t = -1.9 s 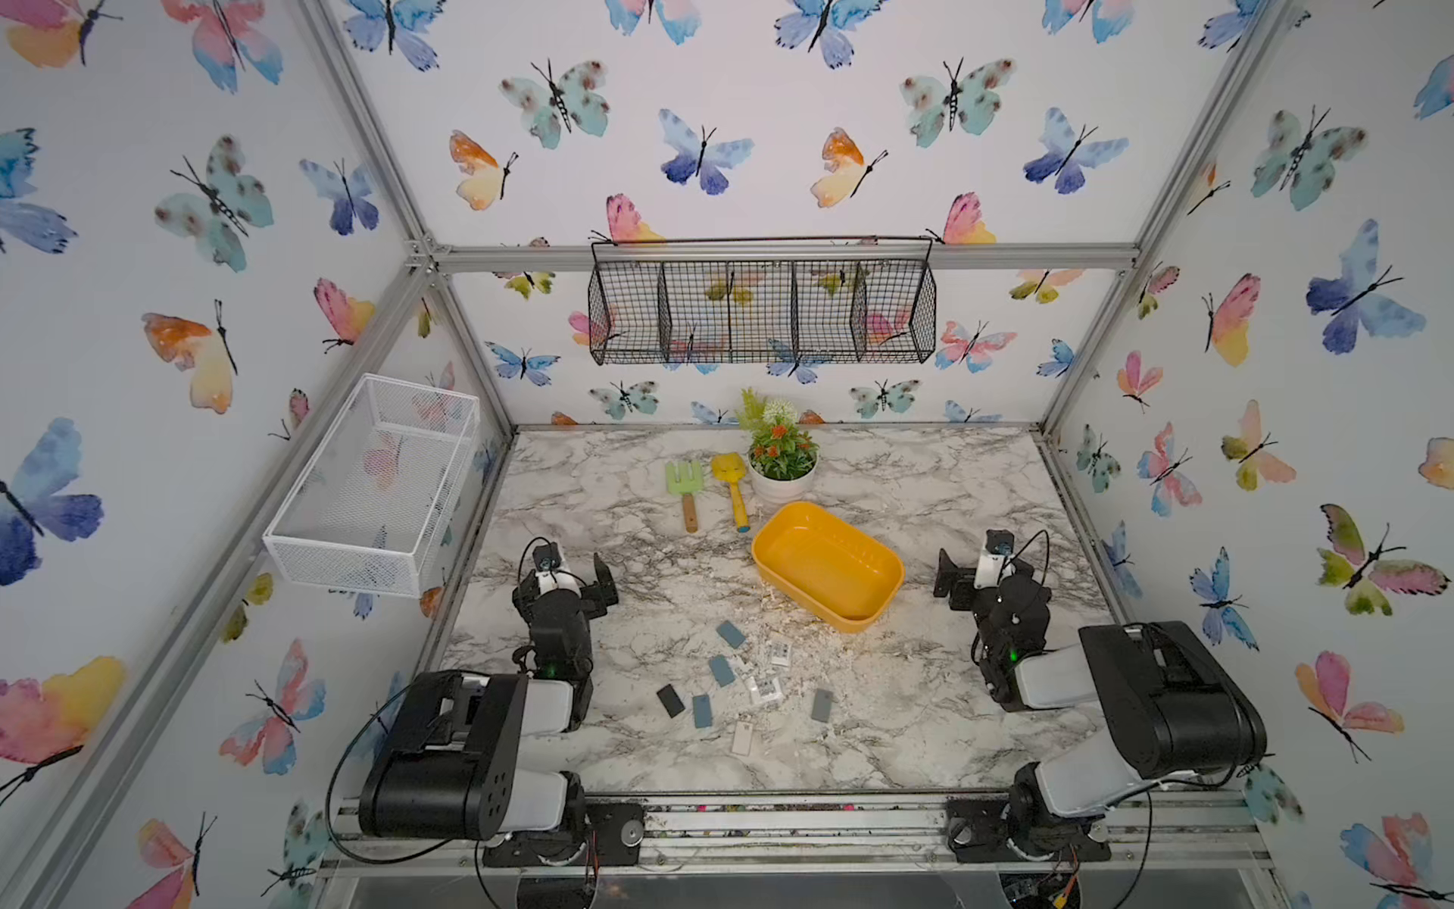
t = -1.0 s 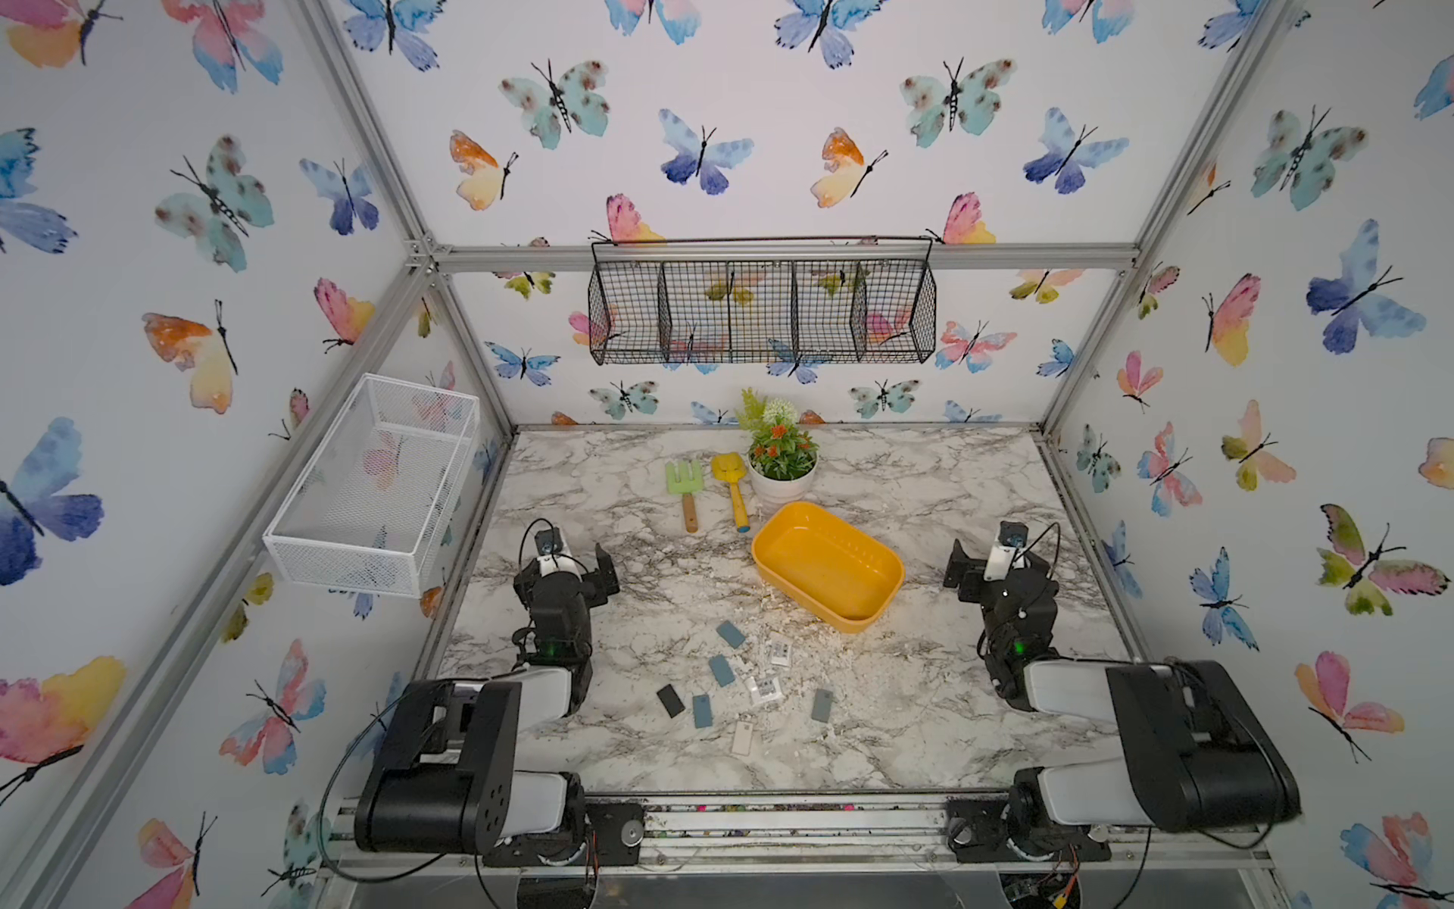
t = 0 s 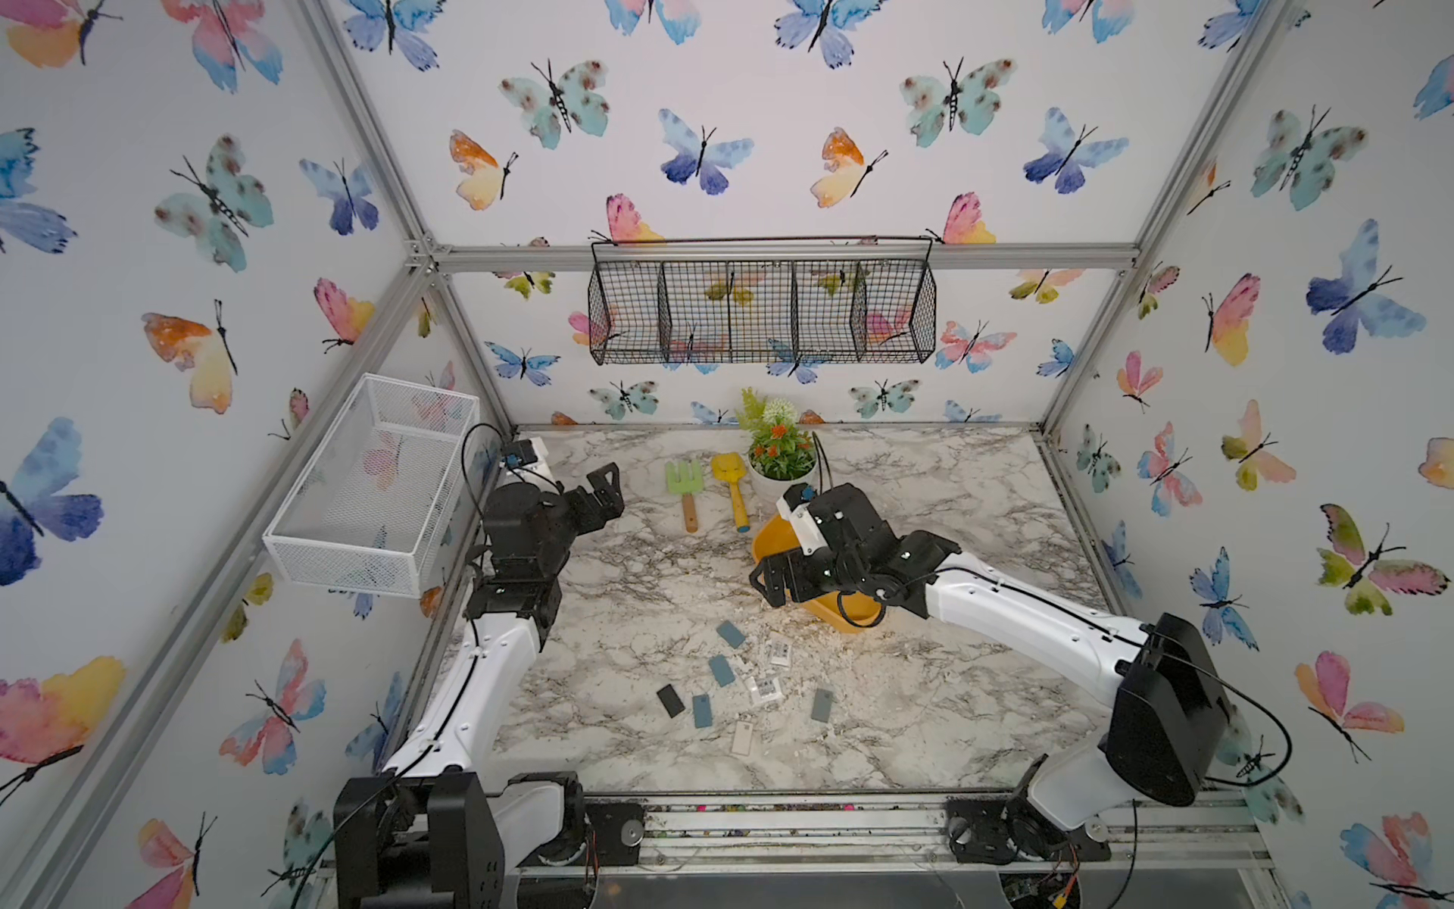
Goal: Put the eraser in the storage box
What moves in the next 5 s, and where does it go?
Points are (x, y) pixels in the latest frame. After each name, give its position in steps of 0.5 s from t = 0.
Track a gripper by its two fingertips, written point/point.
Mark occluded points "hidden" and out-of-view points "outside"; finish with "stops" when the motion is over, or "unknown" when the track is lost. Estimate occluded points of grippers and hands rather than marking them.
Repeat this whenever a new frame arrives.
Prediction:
white eraser with barcode: (777, 654) (777, 654) (777, 654) (777, 654) hidden hidden hidden hidden hidden hidden (800, 543)
robot's left gripper: (561, 485)/(613, 467) (560, 485)/(610, 468) (572, 489)/(619, 473) (580, 480)/(625, 464) (580, 480)/(625, 465) (580, 481)/(626, 467) (583, 482)/(628, 467) (589, 476)/(632, 461) (593, 479)/(635, 464) stops
robot's right gripper: (750, 582)/(797, 567) (767, 691)/(816, 678) (774, 676)/(822, 668) (777, 655)/(812, 650) (769, 656)/(800, 651) (779, 652)/(792, 649) (769, 566)/(783, 564) (808, 546)/(820, 545) (801, 556)/(813, 554) (796, 549)/(810, 547) (790, 543)/(819, 539)

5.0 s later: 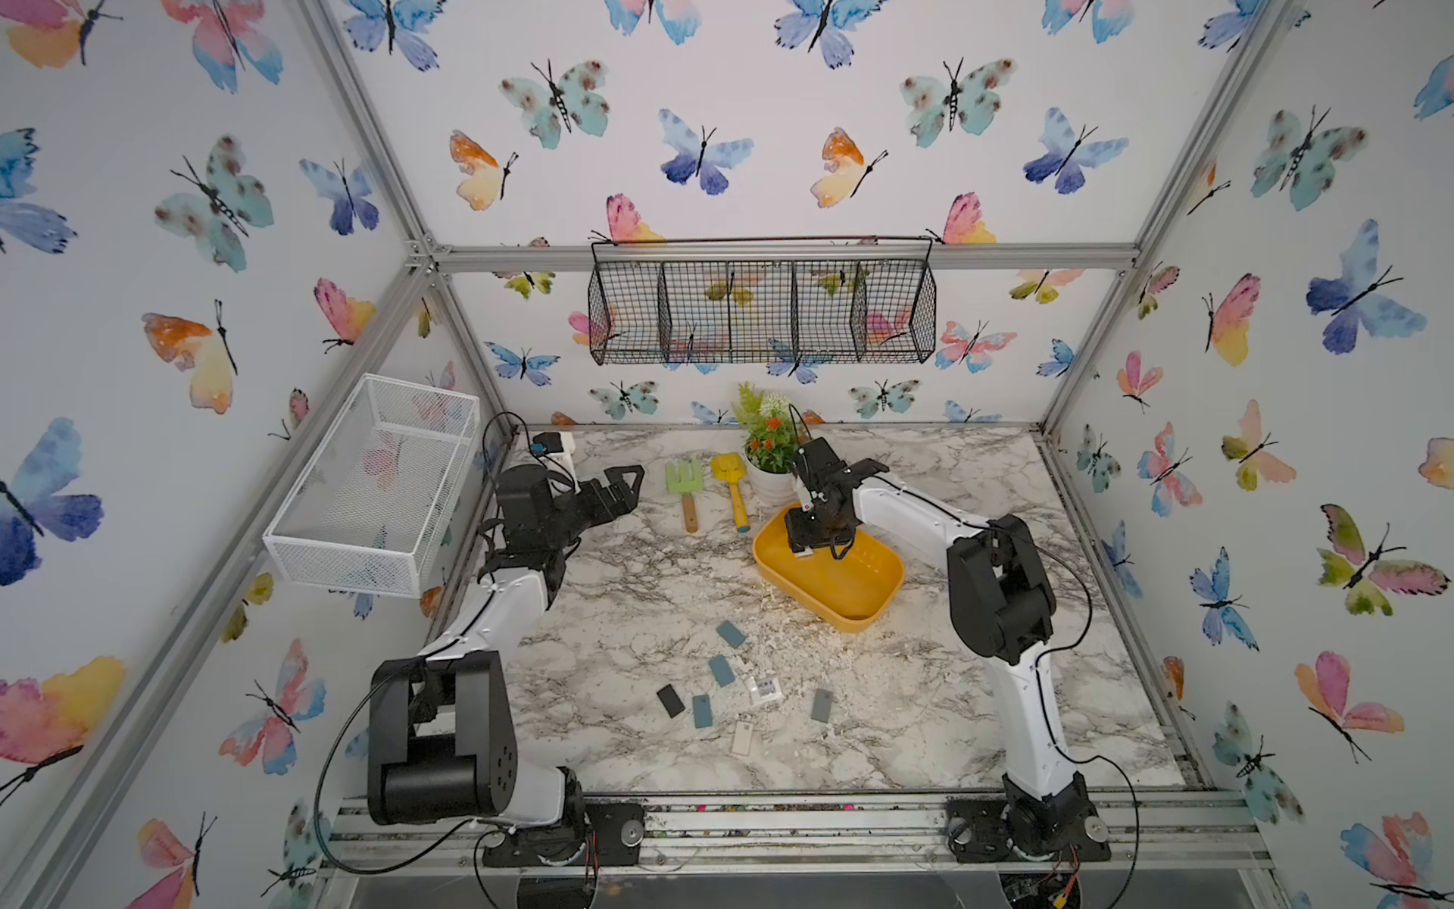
robot's right gripper: (790, 543)/(819, 539) (763, 569)/(790, 547) (728, 649)/(752, 624) (723, 648)/(746, 625) (722, 648)/(745, 627) (728, 636)/(736, 628) (722, 633)/(741, 616) (726, 643)/(745, 623) (731, 637)/(739, 628) (734, 569)/(744, 562) (810, 559)/(821, 555)

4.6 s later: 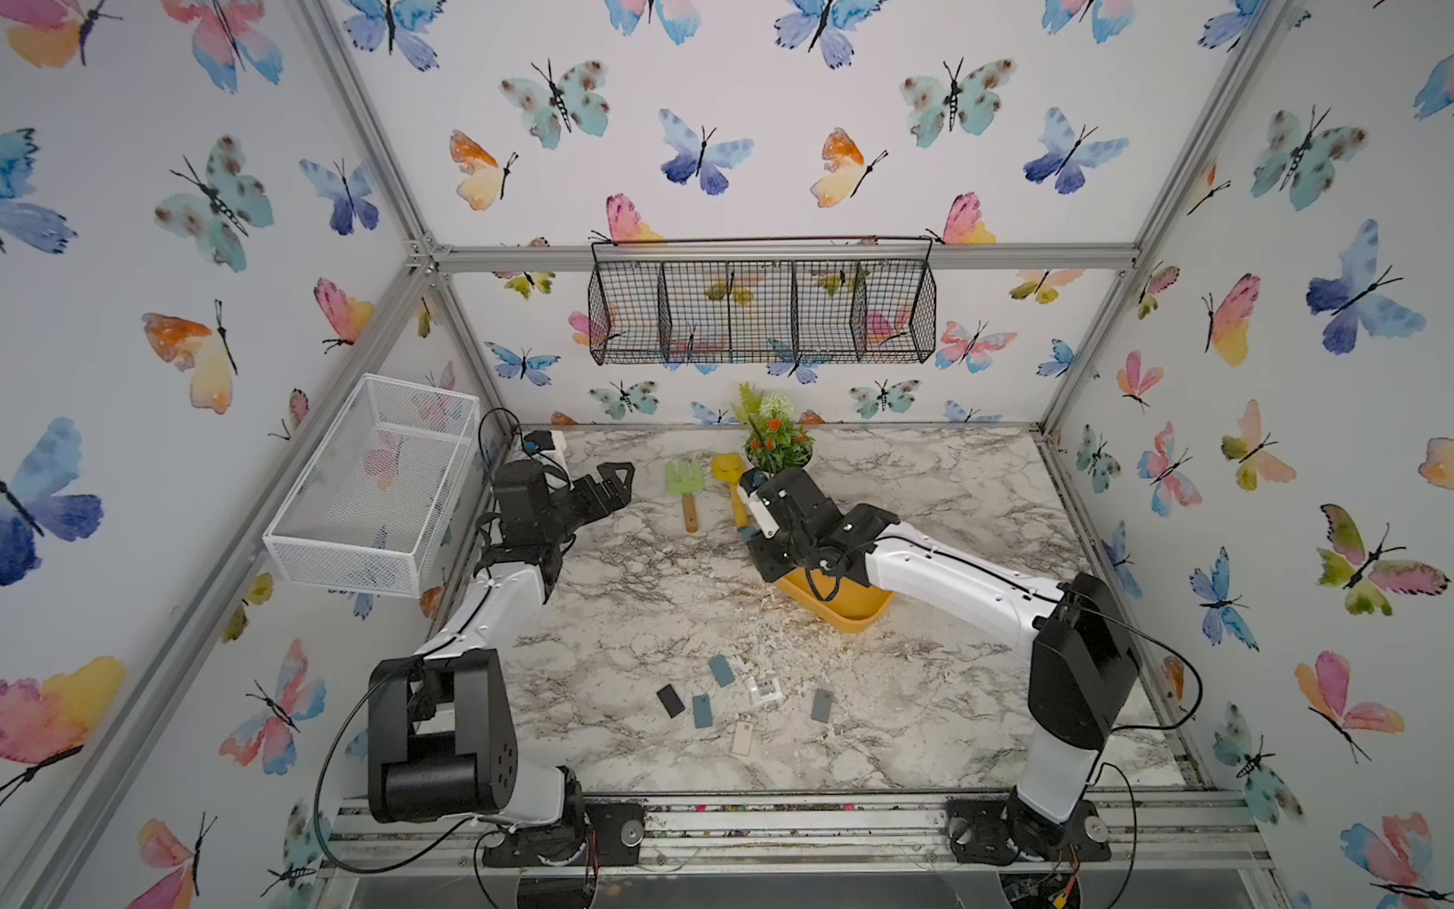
robot's left gripper: (588, 484)/(631, 467) (597, 486)/(639, 470) (623, 489)/(664, 477) (630, 491)/(670, 480) (639, 494)/(680, 486) (661, 521)/(707, 516) (705, 613)/(755, 608) (712, 673)/(768, 667) (706, 684)/(764, 678) (724, 673)/(756, 670) (728, 656)/(749, 656)
robot's right gripper: (755, 549)/(766, 543) (815, 567)/(825, 563) (823, 575)/(834, 572) (823, 568)/(834, 566) (821, 560)/(838, 557) (808, 532)/(837, 527) (833, 513)/(886, 510) (887, 532)/(943, 538) stops

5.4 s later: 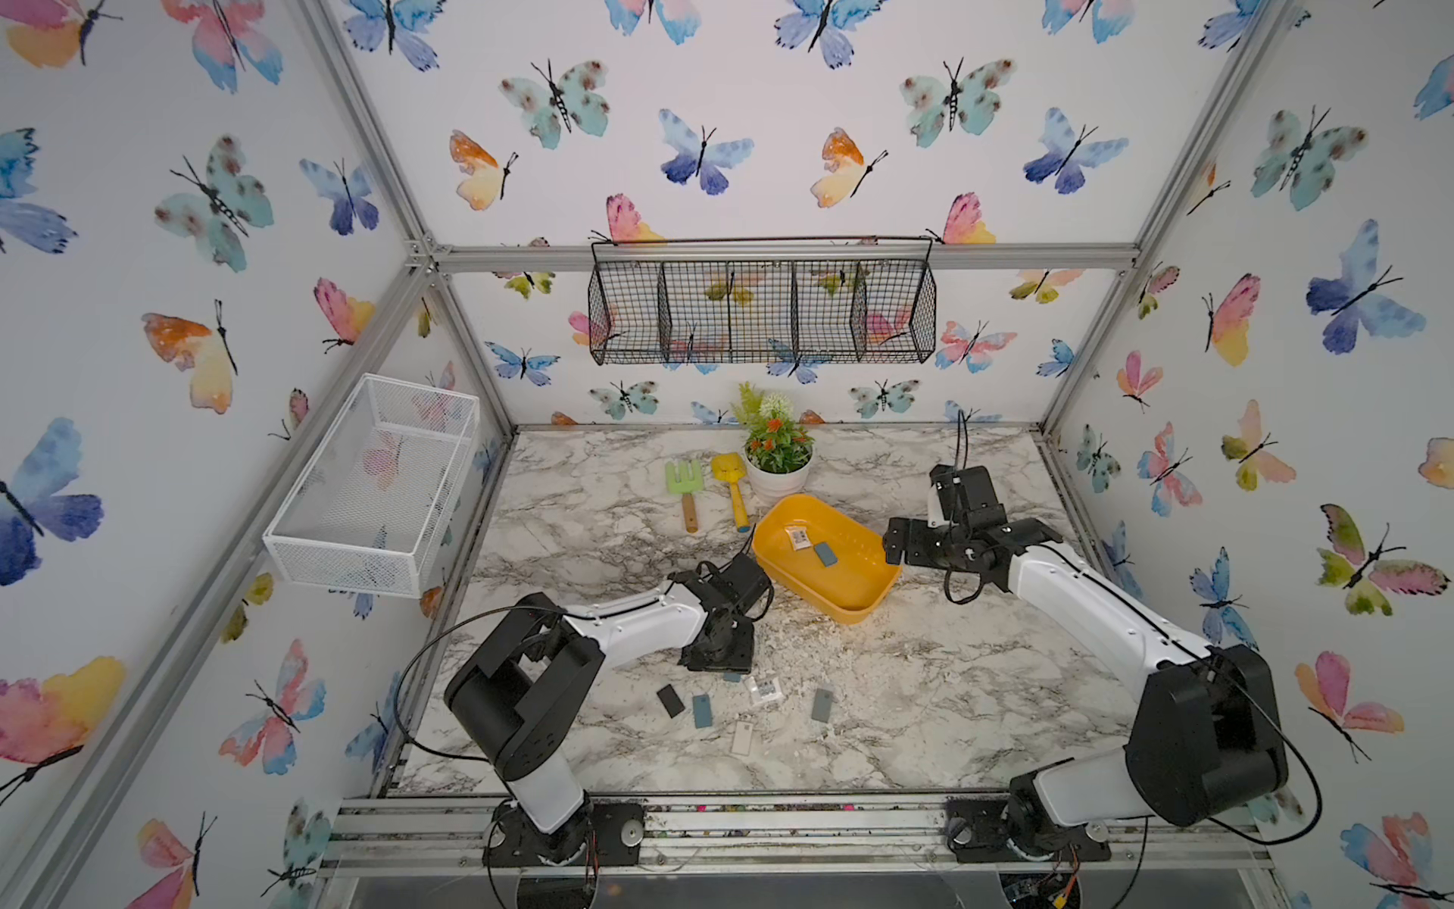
robot's left gripper: (714, 665)/(745, 667) (724, 669)/(736, 671) (746, 618)/(757, 620) (816, 522)/(827, 526) (836, 538)/(846, 541) (836, 571)/(846, 575) (832, 573)/(860, 584) (826, 531)/(877, 548) (732, 430)/(789, 431) (662, 474)/(715, 465) (659, 479)/(709, 468)
robot's right gripper: (886, 542)/(941, 548) (887, 541)/(941, 548) (933, 547)/(990, 562) (951, 544)/(1008, 564) (950, 548)/(1006, 567) (947, 549)/(1002, 569) (945, 550)/(1000, 569) (916, 528)/(973, 540) (818, 643)/(875, 639) (810, 699)/(864, 695) (804, 707)/(846, 700)

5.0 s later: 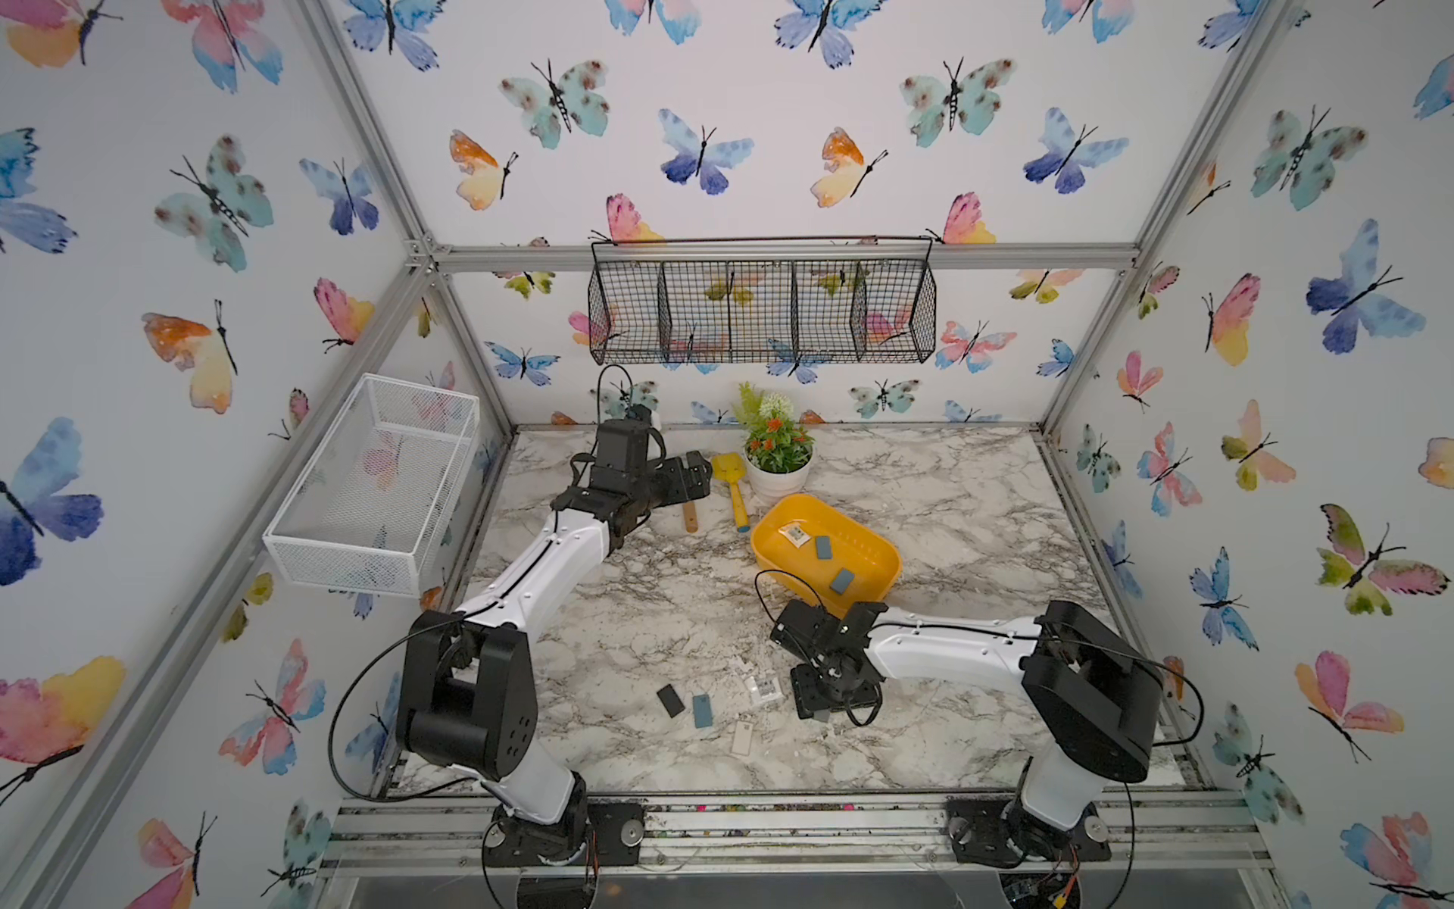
grey eraser: (820, 704) (820, 704) hidden hidden hidden (821, 571) stops
robot's right gripper: (804, 707)/(846, 700) (819, 703)/(832, 701) (801, 641)/(814, 638) (841, 547)/(853, 546) (825, 557)/(837, 555) (816, 567)/(828, 566) (806, 572)/(828, 569) (806, 566)/(827, 563) (799, 552)/(821, 549) (799, 562)/(824, 559) (796, 576)/(823, 573)

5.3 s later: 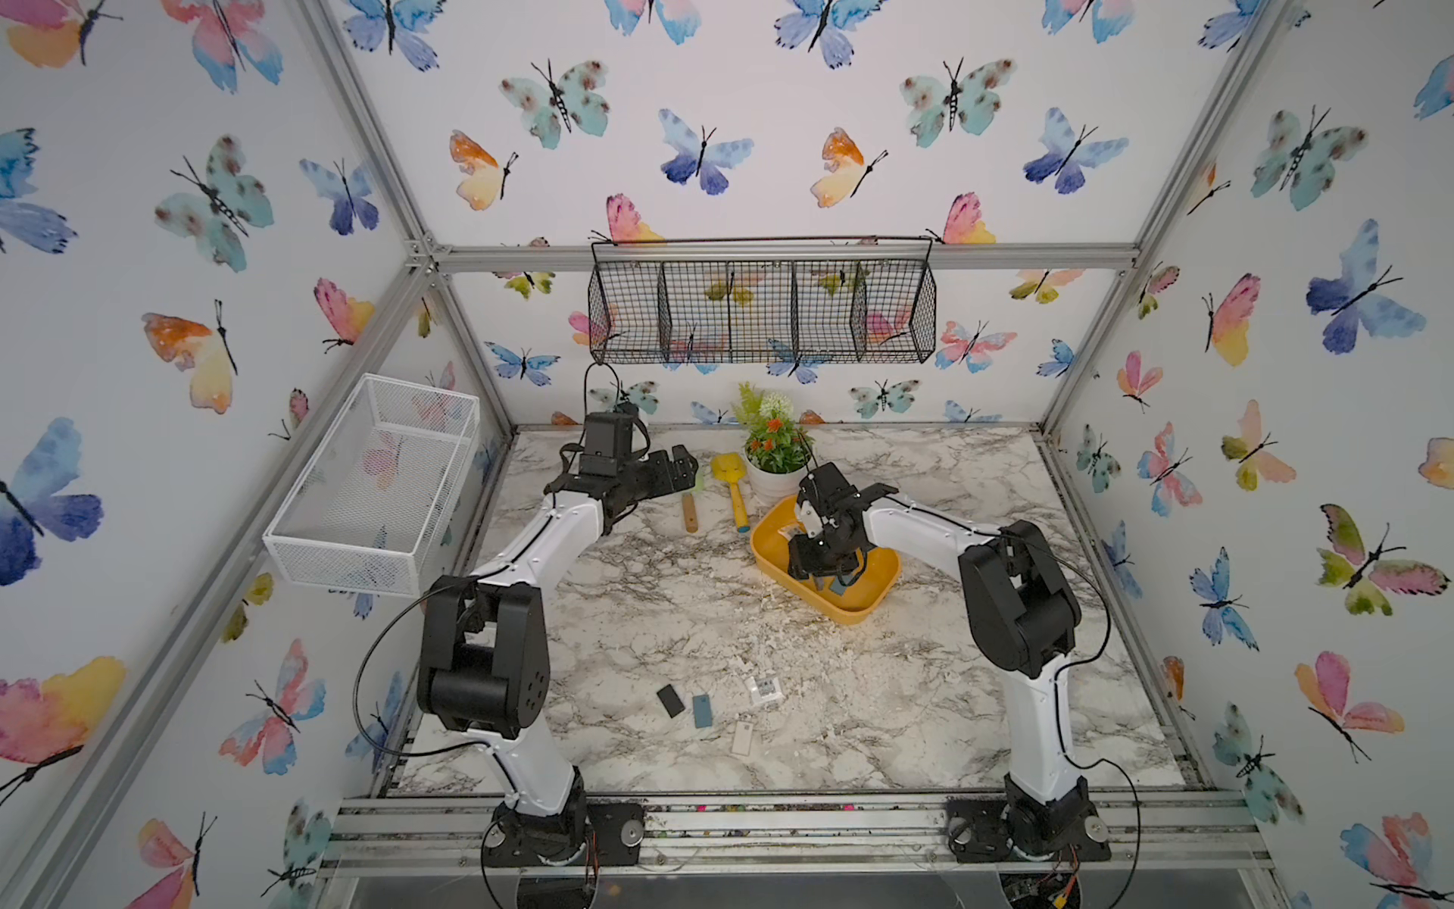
robot's left gripper: (647, 476)/(695, 463) (648, 476)/(695, 463) (648, 476)/(695, 464) (643, 472)/(690, 458) (631, 479)/(677, 463) (616, 482)/(660, 461) (617, 482)/(661, 461) (618, 481)/(662, 461) (637, 454)/(677, 440) stops
robot's right gripper: (788, 576)/(815, 573) (777, 574)/(804, 571) (779, 553)/(807, 548) (782, 671)/(807, 643) (780, 721)/(804, 681) (754, 705)/(775, 664) (762, 693)/(769, 679) (768, 631)/(776, 622) (818, 548)/(829, 544) (833, 560)/(843, 556) (839, 559)/(849, 556)

